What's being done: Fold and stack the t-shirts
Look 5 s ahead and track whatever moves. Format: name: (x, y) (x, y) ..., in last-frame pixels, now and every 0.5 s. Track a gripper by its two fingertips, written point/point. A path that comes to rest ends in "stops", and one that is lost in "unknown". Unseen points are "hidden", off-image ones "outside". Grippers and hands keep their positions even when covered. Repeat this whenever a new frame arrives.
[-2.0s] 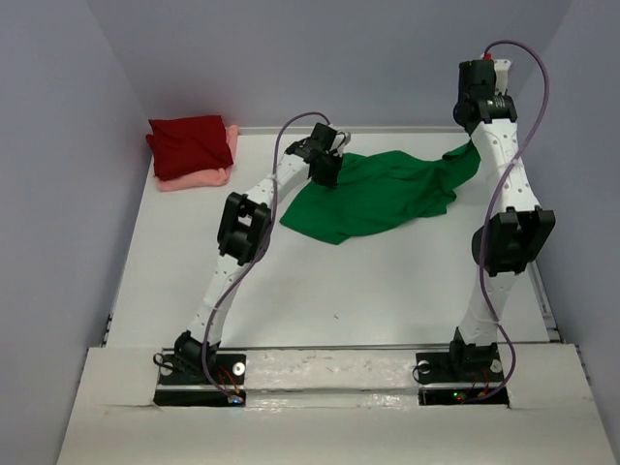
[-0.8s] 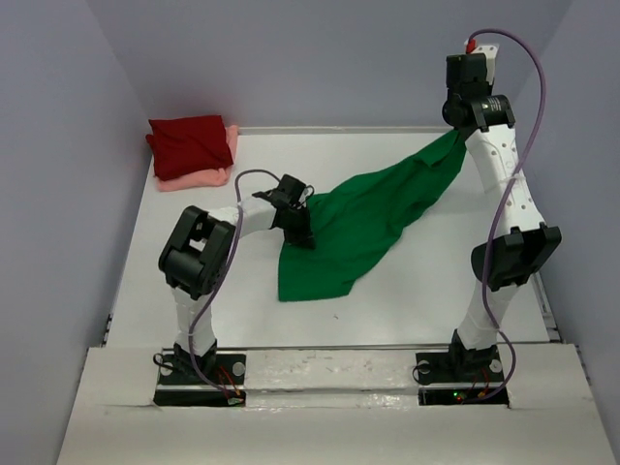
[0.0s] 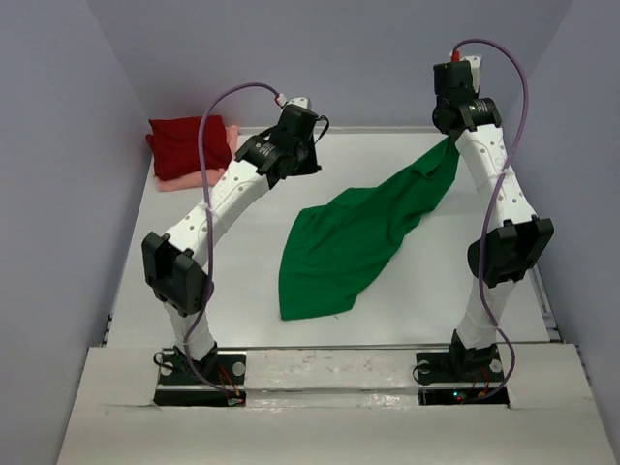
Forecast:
green t-shirt: (356, 235) (356, 235) (356, 235) (356, 234) (356, 234) (356, 234) (355, 232) (354, 206) (339, 155) (342, 184) (348, 210)
robot's left gripper: (308, 167)/(313, 166) (283, 195)/(292, 193) (303, 212)/(310, 209) (295, 217)/(302, 214) (297, 215)/(305, 212) (304, 214)/(312, 211) (310, 210)/(310, 210) (287, 160)/(287, 160) (154, 140)/(154, 140) (195, 171)/(195, 171) (186, 173)/(186, 173)
robot's right gripper: (467, 124)/(467, 124) (462, 124)/(462, 124) (461, 123)/(461, 123) (459, 123)/(459, 123) (459, 121)/(459, 121) (457, 121)/(457, 121) (456, 121)/(456, 121) (467, 119)/(467, 119) outside (546, 124)/(546, 124) (538, 116)/(538, 116)

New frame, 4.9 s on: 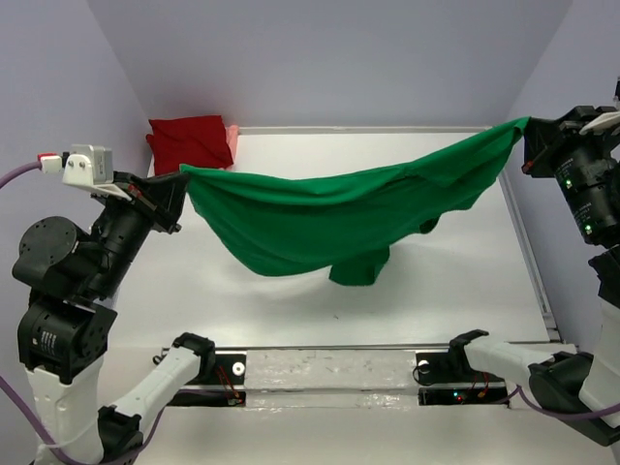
green t-shirt: (345, 207) (360, 223) (355, 251) (347, 235) (339, 218) (333, 207) stops
robot's left gripper: (191, 168)/(191, 168) (166, 195)/(166, 195) (179, 173)/(179, 173) (255, 166)/(255, 166) (247, 140)/(247, 140) (221, 151)/(248, 142) (200, 191)/(231, 180) (215, 247)/(240, 230) (210, 245)/(235, 228) (202, 228)/(228, 211) (200, 220)/(226, 203)
robot's right gripper: (531, 114)/(531, 114) (578, 137)/(578, 137) (535, 102)/(535, 102) (402, 115)/(402, 115) (418, 114)/(425, 112) (415, 132)/(445, 129) (417, 180)/(445, 186) (398, 245)/(417, 258) (407, 273)/(431, 289) (404, 293)/(423, 309) (403, 287)/(417, 299)

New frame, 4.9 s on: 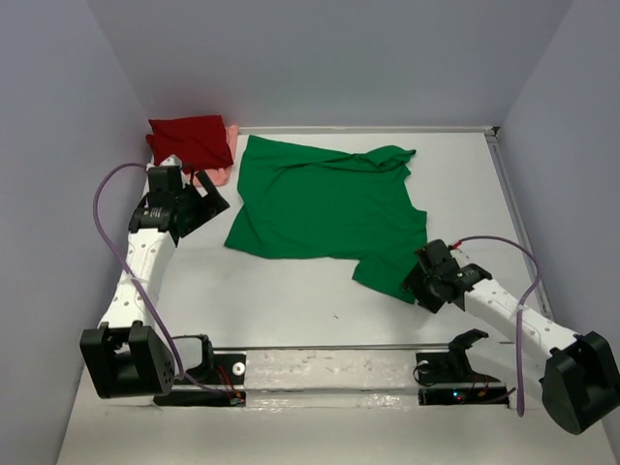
green t-shirt: (333, 207) (333, 207) (333, 207) (333, 207) (332, 206) (332, 206) (332, 206) (332, 206) (329, 200) (325, 194) (321, 183)
robot's left gripper: (201, 222)/(227, 205) (200, 218)/(226, 201) (201, 214)/(228, 197) (200, 216)/(226, 199) (213, 247)/(240, 232) (218, 262)/(242, 247) (220, 253)/(243, 238) (222, 247)/(234, 239) (229, 241)/(229, 241) (216, 213)/(216, 213) (198, 181)/(198, 181)
robot's right gripper: (403, 289)/(418, 301) (404, 286)/(416, 296) (406, 293)/(418, 304) (406, 294)/(406, 294) (403, 288)/(403, 288) (404, 284)/(404, 284) (405, 284)/(405, 284) (406, 284)/(406, 284) (405, 283)/(405, 283) (413, 246)/(413, 246) (447, 145)/(447, 145)

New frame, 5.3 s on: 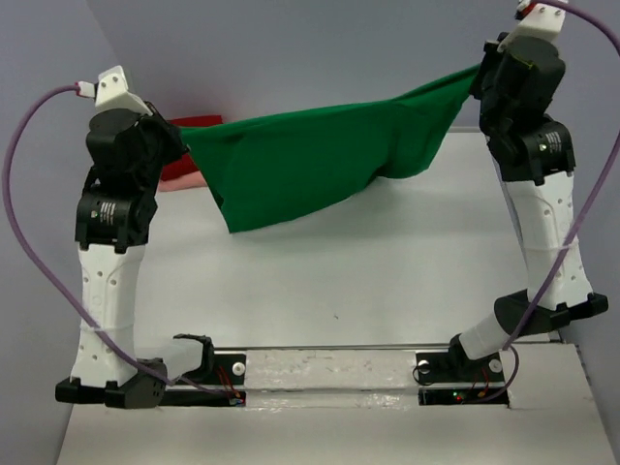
green t-shirt: (318, 155) (339, 148) (368, 170) (324, 149) (334, 188) (337, 199) (331, 164) (327, 185) (335, 218) (332, 179) (325, 161)
robot's left gripper: (175, 126)/(175, 126) (137, 80)/(137, 80) (162, 45)/(162, 45) (187, 83)/(187, 83) (123, 114)/(123, 114) (182, 82)/(182, 82) (167, 100)/(167, 100) (140, 122)/(140, 122) (202, 104)/(202, 104) (219, 120)/(219, 120) (177, 104)/(177, 104)
robot's right gripper: (496, 62)/(496, 62) (582, 33)/(582, 33) outside (499, 35)/(499, 35) (601, 62)/(601, 62) (486, 35)/(486, 35) (490, 52)/(490, 52) (542, 68)/(542, 68) (454, 39)/(454, 39) (432, 70)/(432, 70) (505, 72)/(505, 72)

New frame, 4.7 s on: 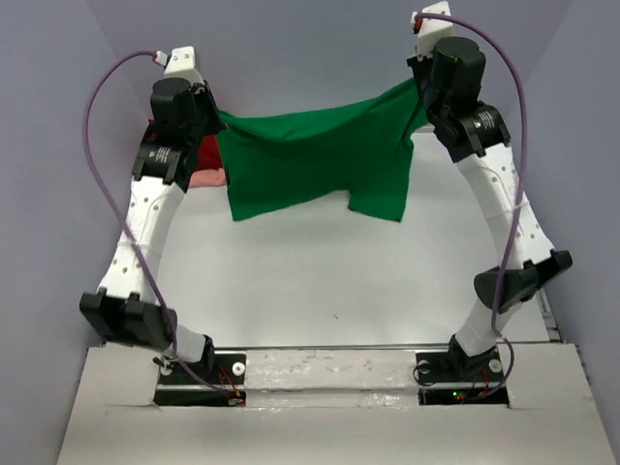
green t-shirt: (325, 153) (325, 166) (332, 248) (316, 235) (300, 223) (321, 209) (398, 195) (321, 149) (325, 144) (336, 143) (344, 141)
robot's left gripper: (216, 108)/(216, 108) (153, 124)/(153, 124) (185, 148)/(185, 148) (199, 96)/(199, 96) (168, 106)/(168, 106) (131, 133)/(131, 133) (235, 95)/(235, 95) (194, 67)/(194, 67) (93, 108)/(93, 108) (205, 49)/(205, 49) (219, 57)/(219, 57)
robot's right gripper: (436, 64)/(436, 64) (546, 88)/(546, 88) (483, 98)/(483, 98) (440, 56)/(440, 56) (435, 77)/(435, 77) (451, 90)/(451, 90) (515, 20)/(515, 20) (450, 69)/(450, 69) (580, 105)/(580, 105) (440, 41)/(440, 41) (446, 55)/(446, 55)

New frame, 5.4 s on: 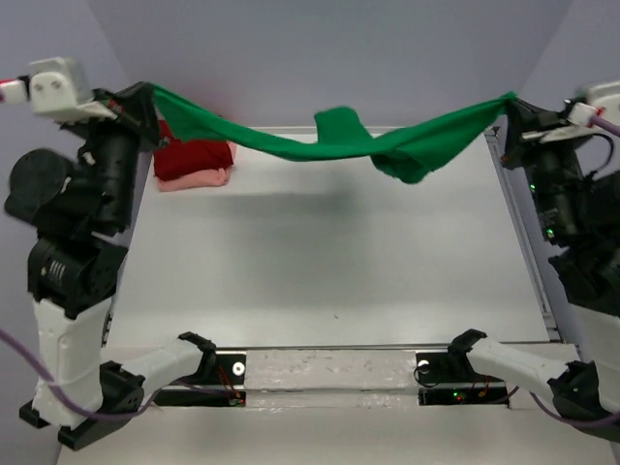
green t-shirt: (341, 139) (305, 234) (322, 182) (344, 113) (326, 203) (332, 262) (335, 231) (342, 195) (349, 160) (359, 126) (370, 93)
robot's left gripper: (157, 79)/(157, 79) (178, 84)/(178, 84) (242, 46)/(242, 46) (223, 58)/(223, 58) (128, 111)/(128, 111) (241, 129)/(241, 129) (241, 163)/(241, 163) (244, 154)/(244, 154) (194, 32)/(194, 32) (212, 30)/(212, 30) (203, 40)/(203, 40)
robot's right gripper: (505, 92)/(505, 92) (476, 77)/(476, 77) (443, 44)/(443, 44) (454, 62)/(454, 62) (546, 88)/(546, 88) (411, 114)/(411, 114) (411, 132)/(411, 132) (418, 129)/(418, 129) (484, 29)/(484, 29) (421, 60)/(421, 60) (485, 14)/(485, 14)

